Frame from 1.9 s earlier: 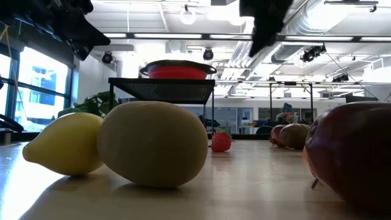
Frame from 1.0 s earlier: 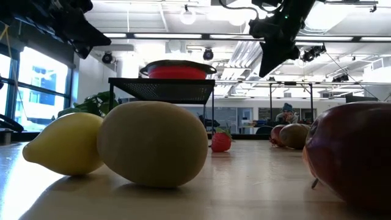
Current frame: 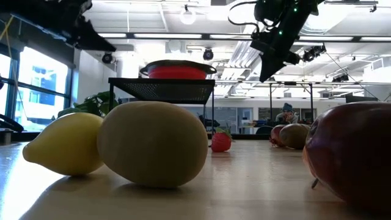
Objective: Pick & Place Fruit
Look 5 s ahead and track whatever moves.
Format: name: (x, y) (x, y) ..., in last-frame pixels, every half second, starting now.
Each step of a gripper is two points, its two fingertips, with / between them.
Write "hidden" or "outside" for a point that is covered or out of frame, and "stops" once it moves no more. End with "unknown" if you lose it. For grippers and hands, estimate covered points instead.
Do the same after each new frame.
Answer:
robot's left gripper: (116, 50)/(116, 50) (97, 52)/(97, 52) (99, 51)/(99, 51) (100, 48)/(100, 48) (100, 48)/(100, 48) (99, 49)/(99, 49) (99, 49)/(99, 49) (99, 49)/(99, 49) stops
robot's right gripper: (261, 82)/(261, 82) (260, 82)/(260, 82) (254, 78)/(254, 78) (259, 81)/(260, 82) (261, 79)/(264, 84) (275, 102)/(278, 106) (270, 111)/(282, 117) (275, 132)/(287, 136) (273, 136)/(283, 138) (274, 136)/(282, 138) (269, 133)/(277, 135)

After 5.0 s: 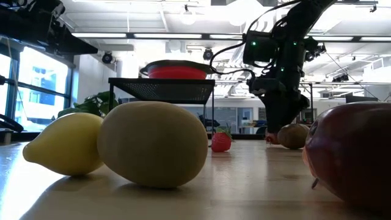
small dark red pomegranate: (278, 134) (255, 103) (238, 76) (220, 50) (203, 31) (189, 43) (183, 59) (182, 62) (181, 62) hidden hidden
robot's right gripper: (269, 133)/(277, 135) (248, 98)/(255, 105) (224, 46)/(230, 55) (217, 23)/(222, 32) (195, 26)/(201, 34) (183, 35)/(189, 40) (182, 54)/(188, 59) (178, 46)/(183, 50) (180, 58)/(185, 61) (183, 66)/(190, 68) (183, 65)/(191, 68)

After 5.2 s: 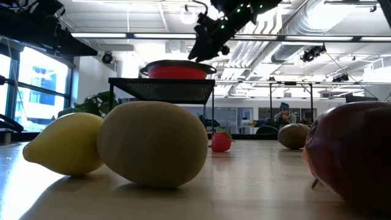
robot's right gripper: (189, 58)/(196, 60) (221, 58)/(224, 61) (239, 65)/(241, 67) (255, 85)/(255, 85) (275, 82)/(275, 82) (282, 74)/(282, 74) (306, 81)/(306, 81) (306, 84)/(303, 86) (303, 106)/(292, 103) (305, 127)/(289, 122) (300, 128)/(284, 125)

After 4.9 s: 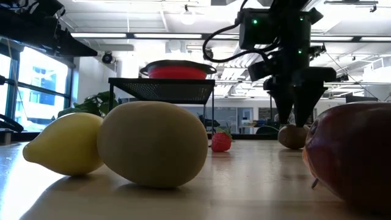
robot's right gripper: (299, 128)/(284, 124) (306, 142)/(290, 137) (302, 145)/(287, 139) (296, 144)/(290, 140) (295, 143)/(288, 140) (292, 143)/(286, 140) (292, 143)/(286, 140) (287, 143)/(282, 139) stops

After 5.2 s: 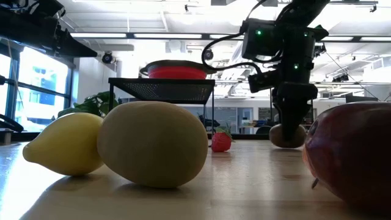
brown kiwi: (288, 136) (285, 136) (286, 136) (258, 103) (216, 51) (199, 35) (185, 41) (184, 61) hidden hidden hidden
robot's right gripper: (284, 142)/(282, 139) (278, 140)/(277, 138) (279, 140)/(278, 138) (247, 100)/(249, 103) (207, 45)/(213, 48) (192, 24)/(199, 28) (176, 37)/(184, 40) (178, 58)/(186, 60) (177, 61)/(185, 63) (181, 56)/(191, 56) (215, 50)/(219, 53)

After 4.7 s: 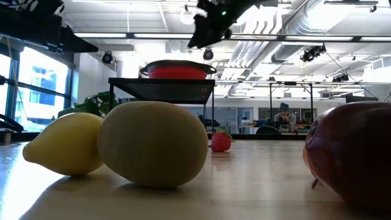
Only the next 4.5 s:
robot's right gripper: (190, 46)/(198, 47) (234, 55)/(236, 58) (250, 63)/(250, 64) (279, 94)/(279, 94) (285, 102)/(285, 102) (268, 99)/(268, 99) (262, 97)/(262, 97) (266, 95)/(266, 95) (293, 102)/(289, 104) (310, 125)/(294, 125)

